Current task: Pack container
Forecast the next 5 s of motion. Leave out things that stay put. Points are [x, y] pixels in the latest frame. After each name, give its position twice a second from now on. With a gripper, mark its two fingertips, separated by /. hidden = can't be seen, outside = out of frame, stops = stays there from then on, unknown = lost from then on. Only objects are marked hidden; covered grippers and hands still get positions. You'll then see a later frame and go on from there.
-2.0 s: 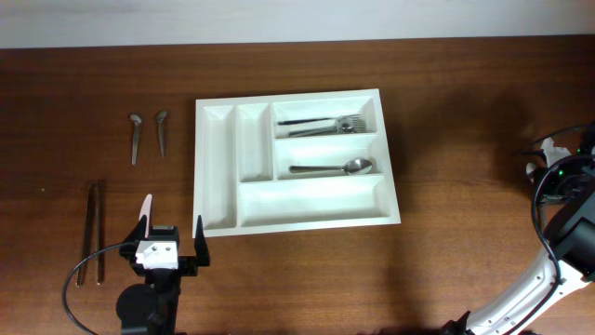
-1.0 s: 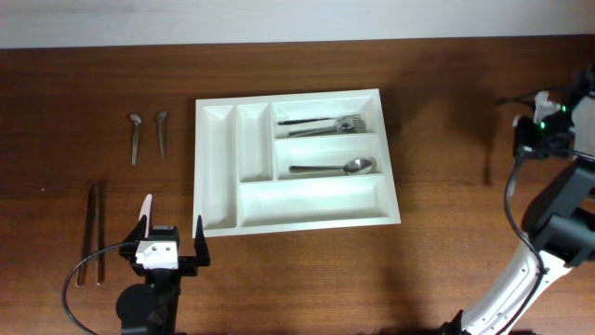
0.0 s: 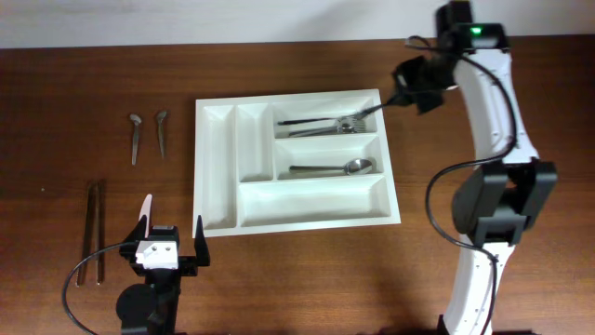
large metal spoon: [395, 100] [375, 118] [354, 135] [334, 152] [332, 155] [331, 158] stops
robot's left gripper: [147, 218]/[198, 218] [147, 218]/[198, 218] [147, 218]/[198, 218] [147, 218]/[198, 218] [147, 218]/[198, 218] [147, 218]/[198, 218] [147, 218]/[198, 218] [147, 218]/[198, 218] [146, 217]/[197, 217] [147, 218]/[198, 218] [87, 215]/[148, 208]
robot's right gripper: [388, 102]/[388, 102] [345, 129]/[345, 129] [347, 139]/[347, 140] [327, 152]/[327, 152] [316, 136]/[319, 148] [342, 94]/[371, 121] [435, 108]/[480, 100] [478, 123]/[522, 116] stops

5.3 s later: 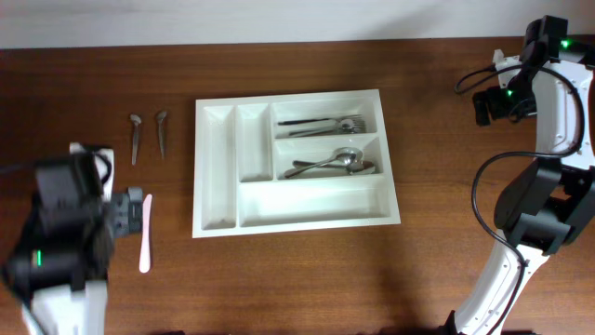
robot's left gripper: [61, 204]/[124, 203] [70, 206]/[124, 198] [73, 193]/[124, 182] [67, 205]/[117, 193] [64, 198]/[114, 193] [59, 212]/[108, 207] [78, 225]/[123, 220] [73, 228]/[119, 224] [84, 236]/[128, 232] [76, 242]/[119, 234] [74, 241]/[117, 233]

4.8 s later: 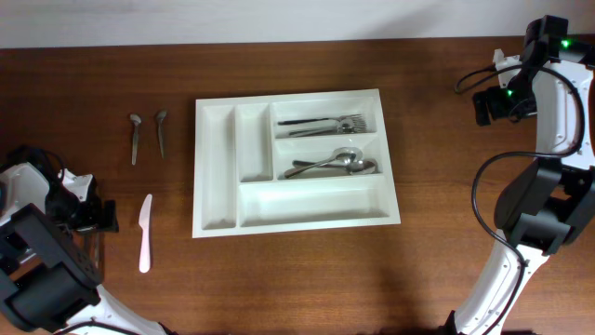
metal tongs: [92, 232] [92, 232] [92, 232] [92, 232] [91, 224] [118, 159] [239, 148] [304, 170] [314, 178] [312, 185] [310, 194]
robot's left gripper: [76, 241]/[119, 232] [73, 241]/[117, 233] [79, 245]/[120, 238] [94, 243]/[102, 242] [97, 235]/[99, 234] [121, 165]/[123, 166] [237, 149]/[239, 151] [305, 176]/[305, 178] [303, 177]/[303, 180] [298, 194]/[299, 196] [303, 196]/[303, 198]

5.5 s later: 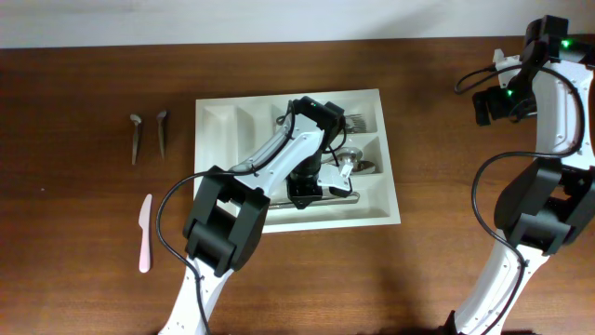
robot's left gripper: [301, 202]/[302, 208] [302, 192]/[305, 221] [326, 130]/[338, 170] [231, 66]/[273, 90] [113, 75]/[162, 71] [101, 115]/[144, 107] [117, 134]/[156, 127] [120, 138]/[158, 131] [125, 137]/[149, 133] [134, 136]/[139, 135] [138, 136]/[140, 136]

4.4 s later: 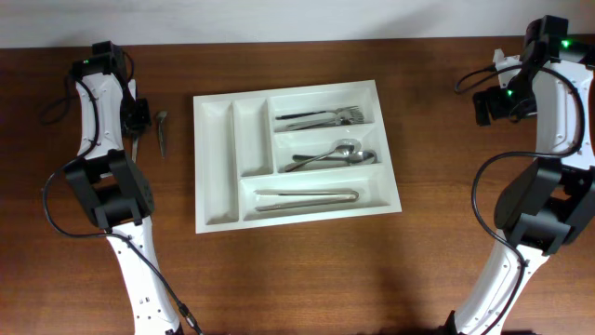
small metal spoon: [136, 136] [134, 133] [139, 118] [184, 114] [208, 115] [214, 123] [210, 151] [211, 152] [224, 164] stops
robot's left gripper: [132, 136]/[141, 135] [137, 136]/[139, 136] [141, 126]/[143, 126] [188, 110]/[190, 110] [214, 110]/[216, 110] [219, 116]/[221, 116] [212, 151]/[214, 151] [212, 152]/[217, 151] [213, 142]/[220, 141] [160, 100]/[177, 97] [124, 105]/[147, 99]

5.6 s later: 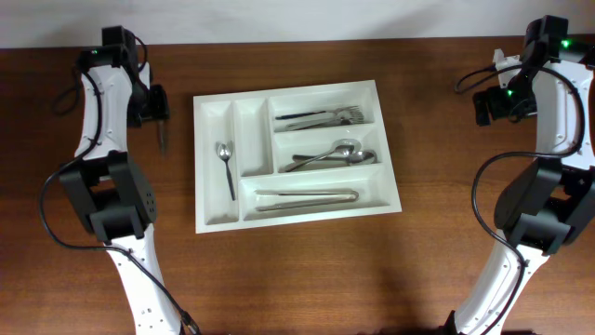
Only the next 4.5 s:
small metal spoon: [162, 131] [162, 131] [162, 131] [162, 131] [162, 131] [162, 131] [161, 131] [159, 124] [170, 117] [203, 120]
robot's left gripper: [144, 126]/[167, 122] [148, 131]/[171, 127] [150, 133]/[173, 128] [150, 132]/[172, 127] [151, 133]/[173, 128] [156, 134]/[170, 131] [162, 132]/[164, 132] [157, 124]/[160, 123] [164, 122]/[166, 121] [200, 120]/[203, 120]

